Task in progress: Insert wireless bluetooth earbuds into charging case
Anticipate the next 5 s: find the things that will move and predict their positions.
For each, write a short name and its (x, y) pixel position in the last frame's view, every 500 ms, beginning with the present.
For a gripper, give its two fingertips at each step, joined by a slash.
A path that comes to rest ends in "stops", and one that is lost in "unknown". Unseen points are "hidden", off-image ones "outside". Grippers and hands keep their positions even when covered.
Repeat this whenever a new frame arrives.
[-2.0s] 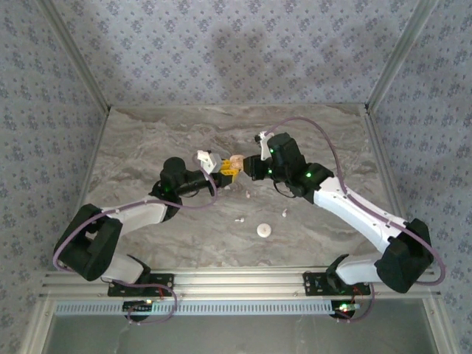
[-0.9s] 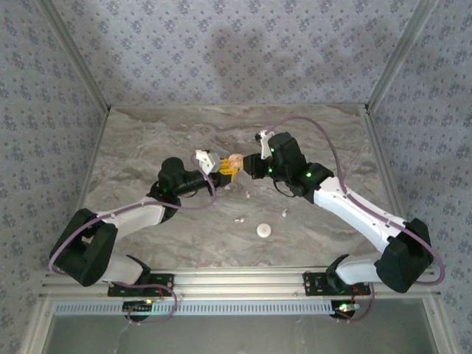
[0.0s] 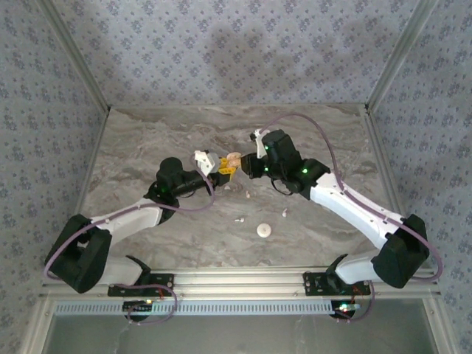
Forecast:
robot's right gripper: (242, 161)/(246, 160) (239, 162)/(243, 161) (238, 161)/(242, 161) (236, 160)/(242, 161) (234, 159)/(242, 161) (234, 159)/(243, 161) (234, 158)/(244, 160) (234, 156)/(245, 159) (251, 164)/(261, 167) (268, 186)/(277, 190) (267, 196)/(275, 199)

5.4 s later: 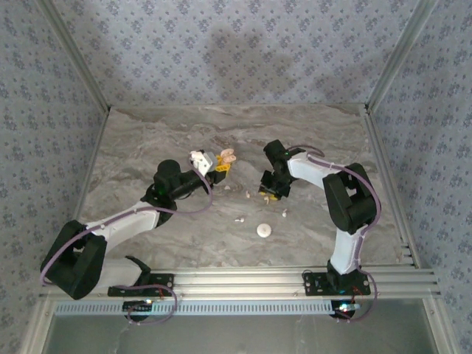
pink charging case: (228, 156) (228, 156) (228, 156) (228, 156) (228, 157) (229, 161) (232, 167) (235, 168) (237, 164) (237, 159) (236, 159)
pink earbud: (266, 200) (266, 200) (267, 200) (267, 200) (269, 201) hidden hidden hidden hidden (243, 156) (240, 156)
robot's left gripper: (225, 160)/(228, 163) (225, 159)/(228, 163) (225, 160)/(228, 164) (225, 161)/(228, 164) (225, 161)/(228, 164) (227, 165)/(230, 169) (230, 172)/(233, 175) (233, 172)/(235, 176) (236, 167)/(238, 171) (236, 163)/(238, 167) (235, 161)/(237, 166)
robot's right gripper: (263, 193)/(271, 196) (265, 193)/(274, 195) (261, 197)/(271, 197) (262, 199)/(271, 199) (264, 199)/(271, 199) (269, 196)/(274, 197) (263, 173)/(269, 173) (256, 160)/(261, 159) (247, 152)/(252, 149) (244, 155)/(249, 152) (242, 156)/(246, 153)

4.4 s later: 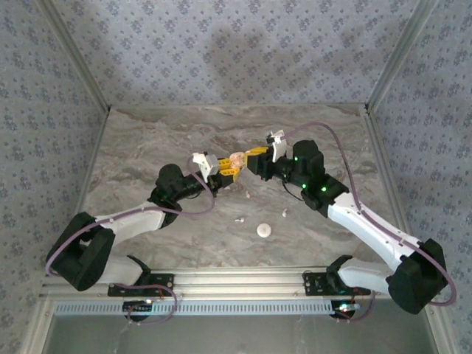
pink charging case: (237, 159) (236, 159) (236, 158) (236, 158) (236, 157) (236, 156) (236, 156) (237, 156) (224, 159) (213, 161) (207, 161)
pink earbud: (243, 156) (240, 156) (240, 156) (240, 156) (239, 157) (238, 157) (238, 157) (240, 158) (228, 162) (217, 163) (211, 163)
robot's left gripper: (236, 163)/(238, 167) (235, 162)/(238, 166) (235, 161)/(237, 165) (235, 161)/(237, 165) (234, 159)/(237, 163) (235, 159)/(237, 163) (235, 159)/(237, 163) (235, 159)/(237, 164) (221, 164)/(224, 168) (207, 166)/(211, 169) (205, 165)/(208, 168)
robot's right gripper: (245, 155)/(249, 152) (242, 156)/(246, 153) (241, 157)/(246, 154) (242, 157)/(246, 154) (242, 156)/(247, 153) (240, 158)/(245, 153) (241, 157)/(247, 152) (250, 151)/(259, 144) (256, 164)/(265, 164) (235, 177)/(245, 177) (233, 191)/(243, 190)

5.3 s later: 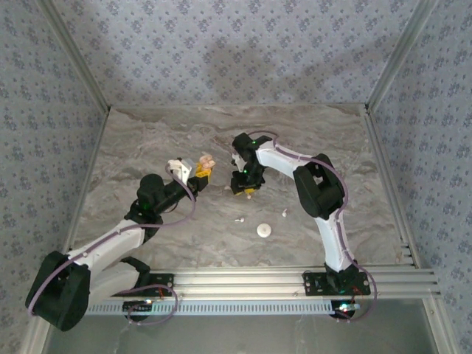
pink charging case: (207, 161) (207, 162) (208, 163) (208, 163) (208, 164) (208, 164) (220, 164) (238, 155) (245, 153) stops
pink earbud: (211, 163) (211, 164) (211, 164) (212, 164) (212, 166) (212, 166) (224, 166) (241, 157) (248, 156) hidden hidden
pink earbud: (249, 195) (257, 204) (257, 204) (257, 204) (258, 204) (259, 204) hidden hidden hidden hidden (242, 150)
robot's left gripper: (205, 166)/(209, 169) (205, 167)/(209, 170) (206, 167)/(209, 170) (206, 168)/(209, 171) (206, 169)/(209, 172) (206, 169)/(210, 172) (218, 170)/(221, 173) (236, 157)/(238, 160) (245, 158)/(247, 162) (245, 155)/(247, 159) (244, 152)/(246, 156)
robot's right gripper: (237, 194)/(246, 192) (249, 201)/(259, 199) (252, 196)/(263, 193) (252, 201)/(262, 196) (253, 204)/(260, 200) (254, 203)/(259, 200) (261, 183)/(266, 182) (261, 154)/(265, 153) (253, 147)/(257, 145) (244, 145)/(248, 142) (243, 148)/(247, 145)

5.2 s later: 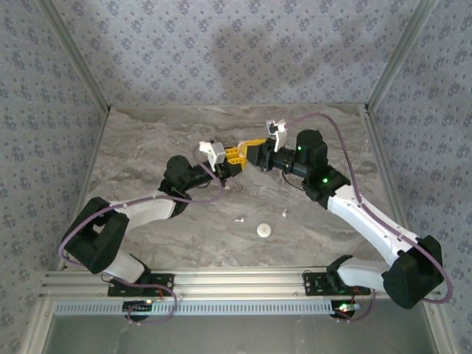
robot's right gripper: (243, 147)/(247, 144) (242, 146)/(246, 144) (242, 147)/(246, 144) (241, 148)/(246, 145) (241, 148)/(246, 145) (240, 148)/(246, 144) (240, 148)/(247, 144) (241, 146)/(249, 142) (241, 146)/(249, 141) (243, 144)/(252, 139) (251, 149)/(256, 148)

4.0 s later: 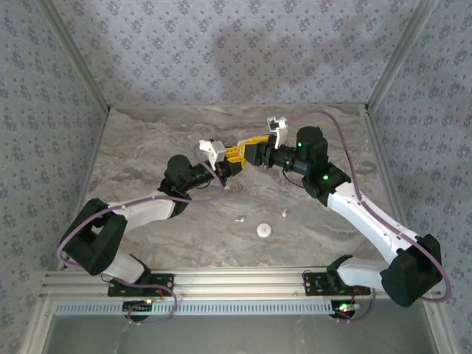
robot's right gripper: (241, 146)/(249, 141) (243, 144)/(252, 139) (251, 149)/(256, 147) (249, 151)/(253, 150) (248, 150)/(251, 149) (247, 147)/(250, 147) stops

